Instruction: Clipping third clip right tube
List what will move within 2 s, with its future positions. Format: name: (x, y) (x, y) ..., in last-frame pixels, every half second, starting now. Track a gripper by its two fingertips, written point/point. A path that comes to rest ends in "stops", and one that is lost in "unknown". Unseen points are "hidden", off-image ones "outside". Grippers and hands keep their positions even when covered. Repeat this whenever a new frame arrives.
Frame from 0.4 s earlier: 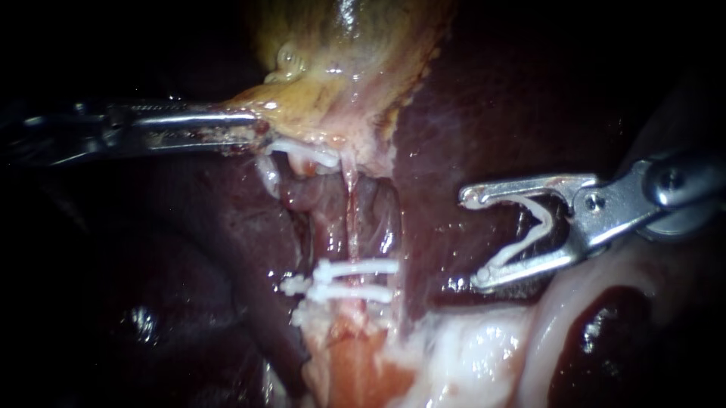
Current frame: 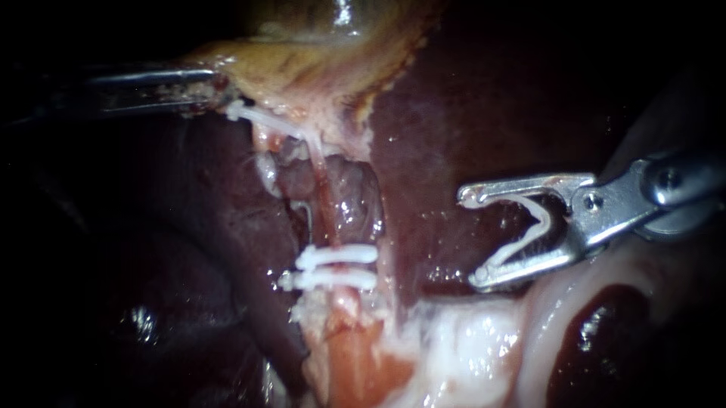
white surgical clip: (516, 229) (478, 194) (368, 177) (313, 206) (303, 202)
thin pink tube: (328, 212) (319, 207) (319, 207) (308, 209) (309, 207)
left gripper: (225, 79)/(230, 100) (210, 74)/(216, 94) (212, 75)/(218, 95) stops
right gripper: (459, 195)/(471, 281) (425, 161)/(425, 240) (326, 147)/(312, 212) (266, 179)/(255, 247) (250, 178)/(242, 239)

